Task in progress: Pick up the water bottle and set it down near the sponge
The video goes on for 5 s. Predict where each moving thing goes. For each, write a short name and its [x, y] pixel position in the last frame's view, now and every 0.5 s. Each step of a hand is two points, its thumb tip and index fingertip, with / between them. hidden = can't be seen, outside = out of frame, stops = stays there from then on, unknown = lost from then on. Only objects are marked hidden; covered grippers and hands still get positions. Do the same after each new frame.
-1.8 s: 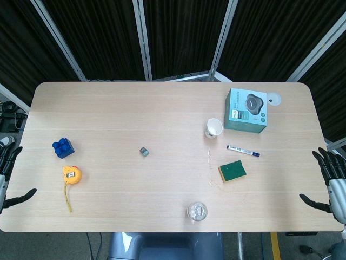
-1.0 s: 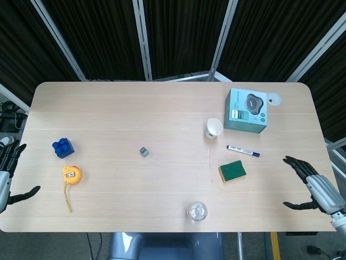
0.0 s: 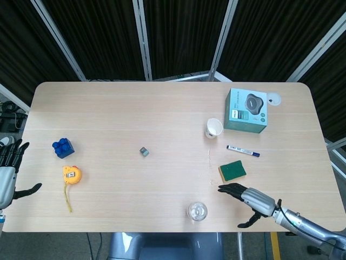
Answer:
clear plastic water bottle: [197, 212] [197, 212] [197, 212] [197, 212] [197, 212] [200, 210] [213, 194] [235, 167] [251, 147] [250, 141] [247, 138]
right robot hand: [237, 226]/[218, 190] [224, 227]/[206, 191] [214, 230]/[195, 194] [202, 229]/[186, 193] [198, 228]/[185, 202] [196, 223]/[189, 207] [205, 205]/[203, 192] [227, 176]/[228, 160] [244, 156]/[249, 137] [245, 151]/[250, 132] [241, 147]/[246, 128]

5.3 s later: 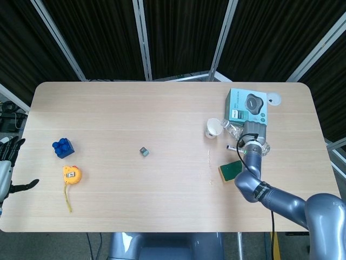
clear plastic water bottle: [247, 138] [248, 136] [250, 136] [252, 135] [252, 135] [252, 135] [249, 135] [255, 140] [245, 154] [218, 174] [199, 183]
left robot hand: [39, 180]/[25, 139] [38, 180]/[25, 139] [39, 180]/[25, 139] [39, 180]/[26, 139] [39, 180]/[26, 139] [39, 181]/[26, 139] [40, 182]/[27, 140] [42, 183]/[30, 142] [45, 184]/[33, 142] stops
right robot hand: [240, 144]/[244, 126] [240, 141]/[244, 124] [241, 140]/[245, 124] [242, 140]/[246, 123] [243, 139]/[247, 123] [242, 140]/[246, 122] [240, 141]/[247, 123] [244, 145]/[256, 126] [233, 160]/[241, 143] [208, 184]/[208, 171] [191, 194]/[189, 182]

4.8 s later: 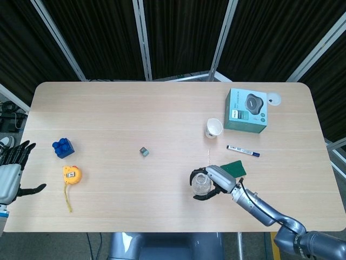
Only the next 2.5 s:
clear plastic water bottle: [202, 185] [196, 180] [200, 172] [203, 169] [205, 167] [205, 167]
right robot hand: [193, 197]/[191, 185] [189, 191]/[187, 179] [192, 181]/[191, 170] [196, 180]/[193, 160] [204, 179]/[200, 150] [212, 178]/[207, 144]

